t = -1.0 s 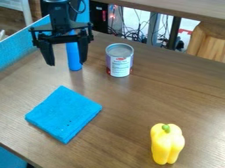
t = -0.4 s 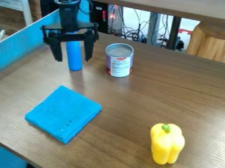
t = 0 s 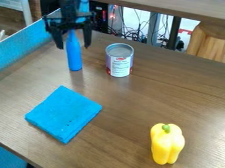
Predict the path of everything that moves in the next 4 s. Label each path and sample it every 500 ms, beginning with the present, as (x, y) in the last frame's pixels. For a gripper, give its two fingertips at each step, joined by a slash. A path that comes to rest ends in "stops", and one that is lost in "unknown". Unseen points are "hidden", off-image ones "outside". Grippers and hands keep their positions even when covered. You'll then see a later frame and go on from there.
blue bottle: (74, 50) (74, 50) (75, 50) (77, 50) (86, 47) (110, 41) (156, 46) (183, 69) (190, 90)
black robot gripper: (61, 49)/(87, 47) (57, 39)/(82, 37) (60, 37)/(82, 36) (68, 37)/(81, 36) (78, 35)/(89, 34) (103, 28)/(115, 27) (151, 28)/(166, 28) (180, 51)/(196, 52) (188, 74)/(203, 77)

